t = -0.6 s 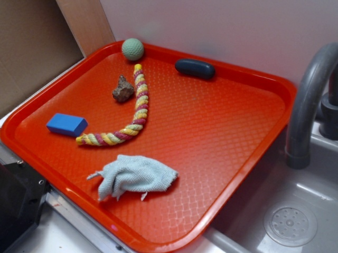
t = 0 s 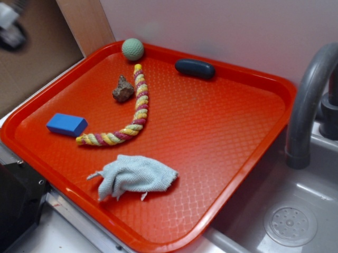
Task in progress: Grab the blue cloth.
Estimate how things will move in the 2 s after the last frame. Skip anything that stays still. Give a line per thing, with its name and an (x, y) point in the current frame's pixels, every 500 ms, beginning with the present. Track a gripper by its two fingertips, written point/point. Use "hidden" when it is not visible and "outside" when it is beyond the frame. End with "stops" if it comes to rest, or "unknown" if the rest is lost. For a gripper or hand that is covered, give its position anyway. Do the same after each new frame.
light blue cloth: (134, 177) (134, 177) (121, 151) (106, 119) (90, 87)
robot's right gripper: outside/(16, 41) (88, 132)/(117, 152) (117, 173)/(138, 197) (123, 175)/(132, 186) (81, 83)/(88, 87)

